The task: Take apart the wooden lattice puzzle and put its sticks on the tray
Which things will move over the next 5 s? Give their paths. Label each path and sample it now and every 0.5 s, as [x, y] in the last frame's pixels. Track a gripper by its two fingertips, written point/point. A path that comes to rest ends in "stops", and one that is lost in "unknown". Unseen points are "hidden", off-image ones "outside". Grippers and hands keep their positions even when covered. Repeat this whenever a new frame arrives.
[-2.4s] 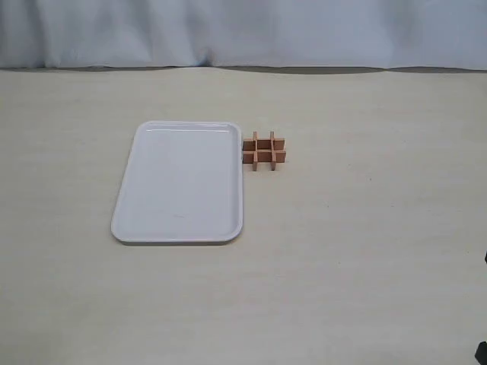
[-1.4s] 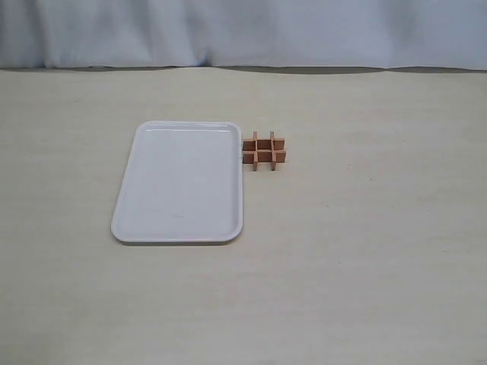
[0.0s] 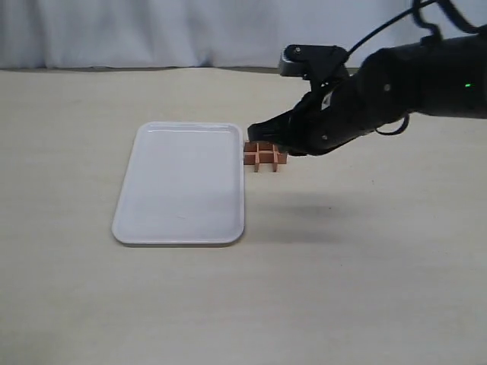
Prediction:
notched wooden stick: [274, 152] hidden hidden hidden [277, 140] [251, 132] [179, 155] [172, 185] stops
robot's right gripper: [279, 149]/[286, 149] [263, 167]/[285, 165] [255, 161]/[274, 160] [270, 166]/[288, 165] [277, 158]/[281, 158] [266, 114]/[270, 113] [180, 174]/[188, 172] [159, 157]/[196, 147] [244, 170]/[277, 159] [252, 170]/[278, 161] [244, 167]/[267, 161]

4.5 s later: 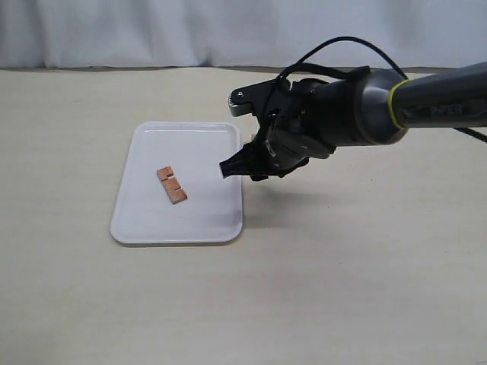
notched wooden stick: [257, 154] hidden [257, 154] [258, 152] [241, 128] [161, 137] [159, 178] [161, 185] stops
robot's right gripper: [253, 168]/[279, 160] [244, 167]/[267, 161] [252, 165]/[275, 159] [251, 167]/[256, 165] [247, 138]/[251, 137] [155, 142]/[160, 141] [132, 164]/[181, 155] [235, 152]/[293, 135] [238, 152]/[295, 146] [246, 156]/[300, 152] [239, 156]/[292, 150]

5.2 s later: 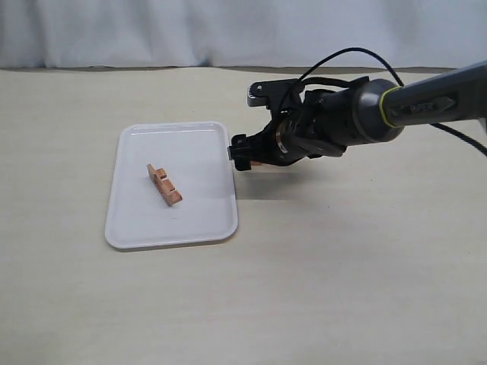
notched wooden stick: [161, 185] [161, 185] [161, 185] [157, 190] [153, 195] [139, 205] stops
notched wooden stick: [269, 158] hidden hidden hidden [189, 177] [195, 180] stops
robot's right gripper: [240, 157]/[292, 149] [248, 162]/[290, 154] [250, 143]/[291, 137] [177, 120]/[224, 110] [144, 158]/[198, 142] [203, 116]/[265, 93] [235, 140]/[290, 131] [240, 149]/[292, 140] [234, 141]/[286, 133] [241, 143]/[291, 133] [242, 146]/[281, 139]

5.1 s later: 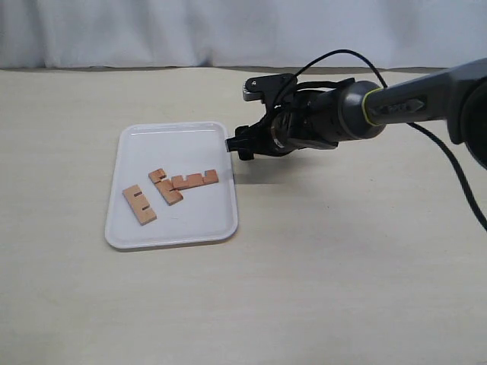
robot's right gripper: [242, 146]/[281, 139] [207, 107]/[250, 98] [137, 157]/[181, 142] [106, 159]/[169, 134] [218, 158]/[223, 151] [329, 144]/[332, 143] outside outside outside outside outside

